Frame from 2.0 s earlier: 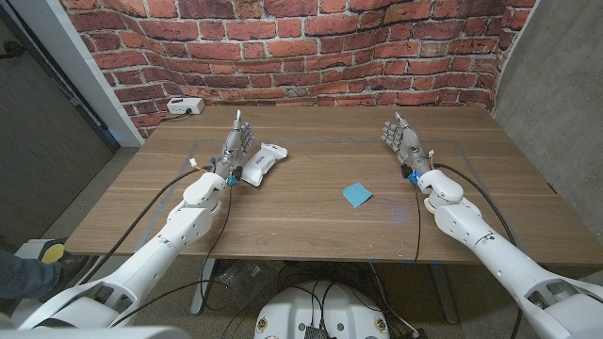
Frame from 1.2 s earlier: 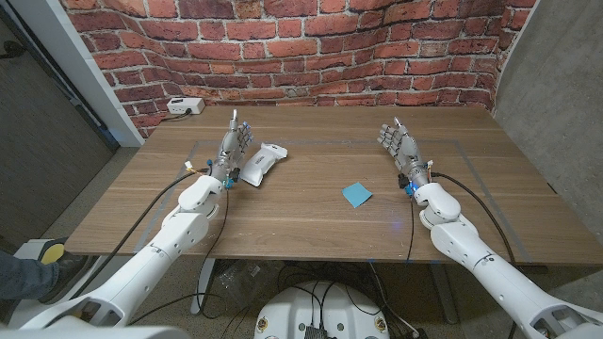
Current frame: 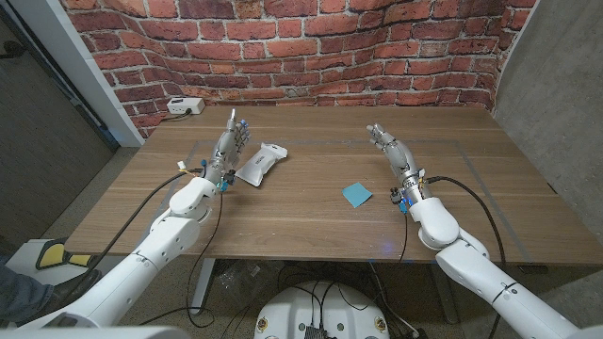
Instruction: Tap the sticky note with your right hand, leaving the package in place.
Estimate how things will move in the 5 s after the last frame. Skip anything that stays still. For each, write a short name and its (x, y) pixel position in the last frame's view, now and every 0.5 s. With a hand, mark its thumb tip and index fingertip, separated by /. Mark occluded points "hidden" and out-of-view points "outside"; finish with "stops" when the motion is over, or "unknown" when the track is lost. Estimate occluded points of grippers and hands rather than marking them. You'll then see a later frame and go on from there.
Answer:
right robot hand: (375, 125)/(368, 127) (369, 135)/(368, 133) (363, 145)/(367, 140) (353, 157)/(361, 145) (341, 169)/(352, 153) (334, 180)/(347, 163) (333, 188)/(345, 172) (334, 193)/(347, 179) (335, 197)/(348, 184) (333, 200)/(345, 188) (332, 202)/(343, 190)

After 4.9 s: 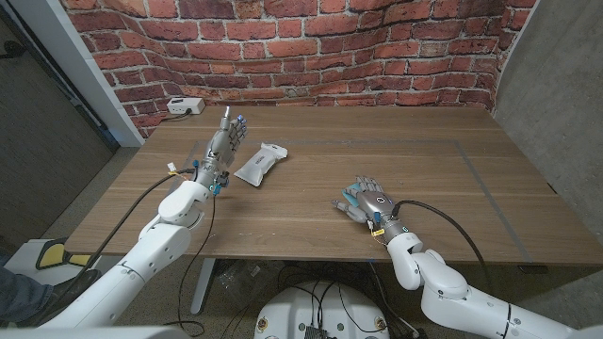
right robot hand: (333, 202)/(344, 190) (329, 203)/(341, 190) (327, 204)/(340, 190) (335, 200)/(347, 188) (336, 200)/(347, 187) (335, 200)/(347, 187) (340, 198)/(350, 186) (342, 196)/(351, 183) (345, 195)/(356, 183) (348, 193)/(360, 182) (352, 188)/(365, 179)

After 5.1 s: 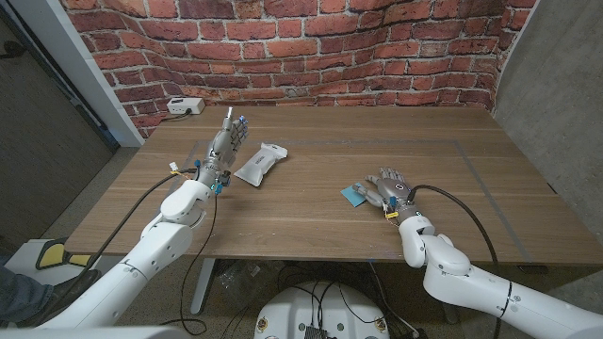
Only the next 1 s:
right robot hand: (353, 186)/(366, 178) (354, 177)/(365, 168) (351, 168)/(362, 156)

